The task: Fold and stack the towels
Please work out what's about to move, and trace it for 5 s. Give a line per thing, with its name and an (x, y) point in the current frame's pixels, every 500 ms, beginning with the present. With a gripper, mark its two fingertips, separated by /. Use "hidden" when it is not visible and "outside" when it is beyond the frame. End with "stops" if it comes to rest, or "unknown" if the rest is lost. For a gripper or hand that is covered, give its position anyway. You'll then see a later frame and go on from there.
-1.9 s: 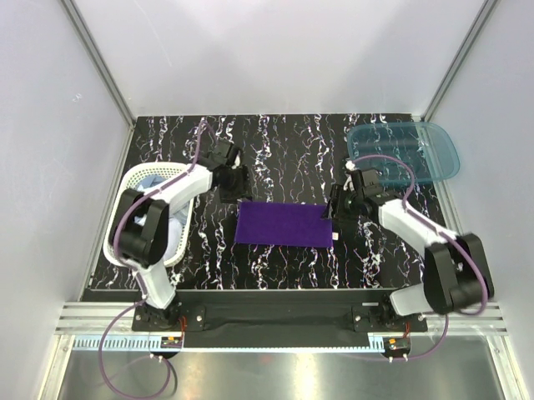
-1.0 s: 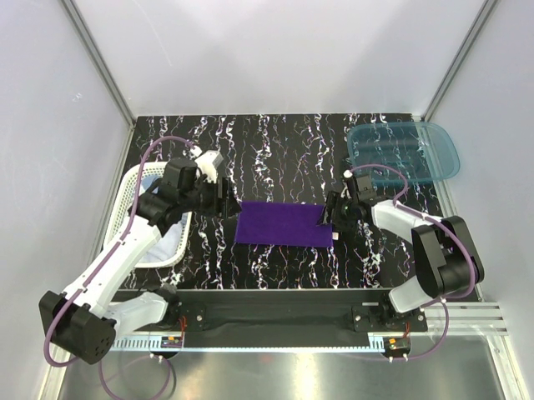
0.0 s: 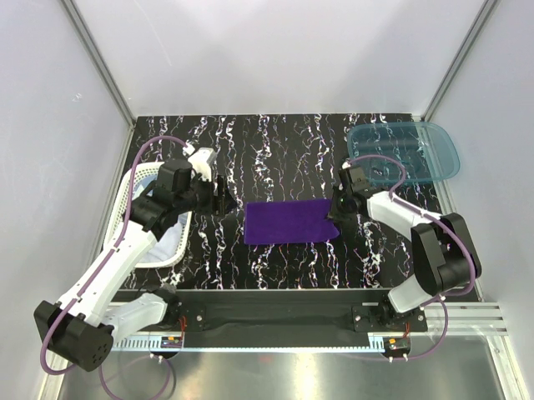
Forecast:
purple towel: (290, 222) (296, 221) (296, 221) (295, 220) (304, 202) (335, 174) (361, 163) (378, 160) (389, 159) (396, 162) (404, 162)
robot's right gripper: (328, 219)/(328, 219) (326, 218)/(341, 220) (329, 220)/(341, 222) (332, 219)/(332, 219) (335, 183)/(335, 183) (363, 156)/(363, 156) (396, 146)/(396, 146) (414, 147)/(414, 147) (427, 149)/(427, 149) (427, 155)/(427, 155) (438, 160)/(438, 160)

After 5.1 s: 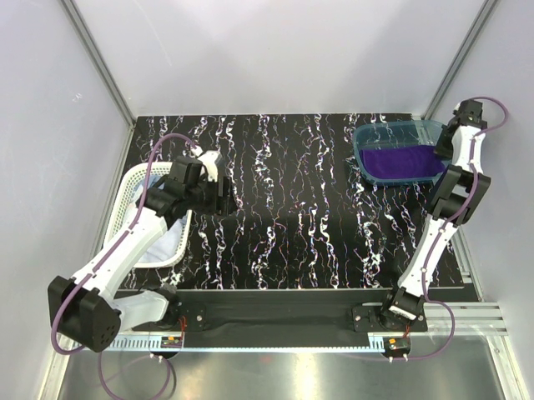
blue bear-print towel: (161, 198) (161, 198) (161, 198) (161, 198) (161, 198) (161, 198) (161, 198) (202, 156) (289, 204) (285, 227) (285, 227)
robot's left gripper: (216, 204)/(237, 208) (217, 204)/(237, 208) (216, 202)/(236, 205) (190, 189)/(214, 186) (148, 215)/(164, 203) (163, 198)/(180, 191) (168, 193)/(168, 193) (229, 111)/(229, 111) (277, 231)/(278, 231) (262, 218)/(279, 220) (228, 194)/(243, 190)
robot's right gripper: (440, 160)/(440, 160) (431, 155)/(449, 161) (427, 145)/(432, 147) (414, 159)/(422, 162) (344, 124)/(368, 129) (327, 144)/(350, 148) (328, 140)/(351, 144) (327, 137)/(349, 141) (335, 157)/(358, 162) (320, 179)/(335, 183) (307, 165)/(312, 165)

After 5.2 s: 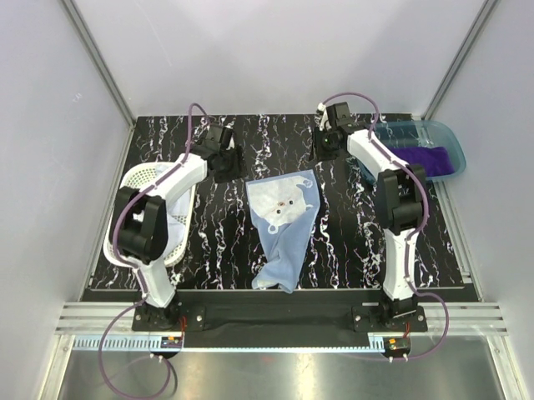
blue bear-print towel: (285, 227) (285, 227) (285, 227) (285, 227) (285, 228) (285, 228) (283, 225) (281, 213) (279, 194) (286, 205) (290, 217)
robot's left gripper: (232, 180)/(247, 177) (237, 180)/(251, 178) (241, 181)/(252, 180) (245, 184)/(254, 183) (251, 186)/(251, 186) (249, 183)/(249, 183) (246, 196)/(246, 196) (243, 156)/(243, 156) (219, 151)/(219, 151) (232, 161)/(232, 161) (227, 156)/(227, 156)
robot's right gripper: (311, 160)/(317, 160) (317, 171)/(324, 171) (310, 171)/(316, 171) (310, 172)/(312, 172) (311, 173)/(311, 173) (320, 171)/(320, 171) (313, 190)/(313, 190) (320, 151)/(320, 151) (338, 153)/(338, 153) (343, 169)/(343, 169) (369, 168)/(369, 168)

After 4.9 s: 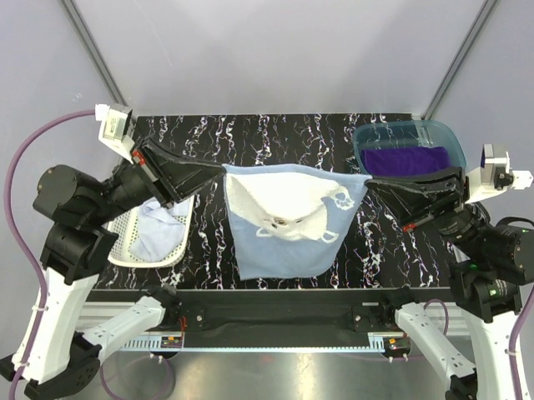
blue bear-print towel: (291, 217) (287, 206) (286, 195) (287, 193) (288, 203) (289, 213) (288, 218) stops
robot's left gripper: (225, 163)/(225, 163) (248, 126)/(248, 126) (242, 138)/(242, 138) (245, 144)/(245, 144) (249, 159)/(249, 159) (253, 197)/(253, 197) (245, 224)/(251, 224) (243, 229)/(253, 227) (246, 235)/(254, 233) (253, 236)/(253, 236) (250, 230)/(250, 230)
robot's right gripper: (368, 175)/(368, 175) (324, 123)/(324, 123) (317, 129)/(317, 129) (317, 129)/(317, 129) (325, 152)/(325, 152) (333, 194)/(333, 194) (334, 222)/(339, 224) (327, 229)/(331, 231) (326, 229)/(329, 231) (325, 231)/(325, 231) (325, 228)/(325, 228)

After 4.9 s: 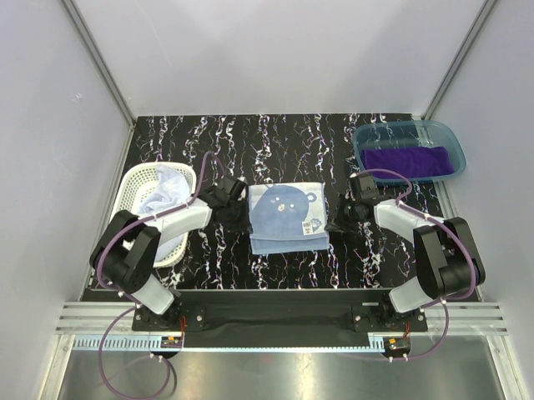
blue bear-print towel: (288, 218) (288, 218) (287, 224) (287, 227) (287, 228) (287, 234) (289, 238) stops
robot's left gripper: (251, 231)/(251, 231) (251, 231)/(251, 231) (255, 241)/(255, 241) (250, 251)/(250, 251) (252, 250)/(252, 250) (250, 259)/(250, 259) (251, 260)/(251, 260) (242, 269)/(249, 269) (245, 219)/(254, 218) (247, 207)/(256, 206) (251, 190)/(260, 189)
robot's right gripper: (326, 229)/(326, 229) (325, 227)/(325, 227) (328, 230)/(328, 230) (329, 244)/(329, 244) (330, 241)/(330, 241) (330, 250)/(330, 250) (331, 258)/(331, 258) (329, 259)/(331, 260) (326, 250)/(326, 250) (324, 260)/(324, 261) (308, 211)/(309, 211)

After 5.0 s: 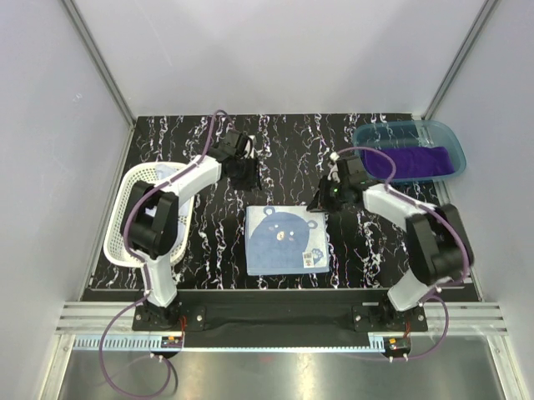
blue bear-print towel: (286, 240) (286, 239) (286, 239) (286, 239) (286, 239) (286, 230) (286, 221) (285, 213) (286, 215) (291, 217) (292, 218)
robot's left gripper: (251, 190)/(260, 189) (247, 195)/(257, 200) (241, 206)/(250, 210) (241, 205)/(247, 208) (243, 206)/(247, 207) (245, 200)/(245, 200) (244, 182)/(244, 182) (241, 175)/(241, 175) (244, 194)/(244, 194) (241, 206)/(241, 207) (250, 185)/(259, 189)
robot's right gripper: (308, 210)/(310, 210) (302, 200)/(308, 200) (316, 199)/(324, 198) (314, 201)/(319, 200) (315, 205)/(316, 204) (318, 199)/(318, 199) (319, 183)/(319, 183) (322, 176)/(322, 176) (323, 190)/(323, 190) (326, 198)/(326, 198) (327, 200)/(327, 200)

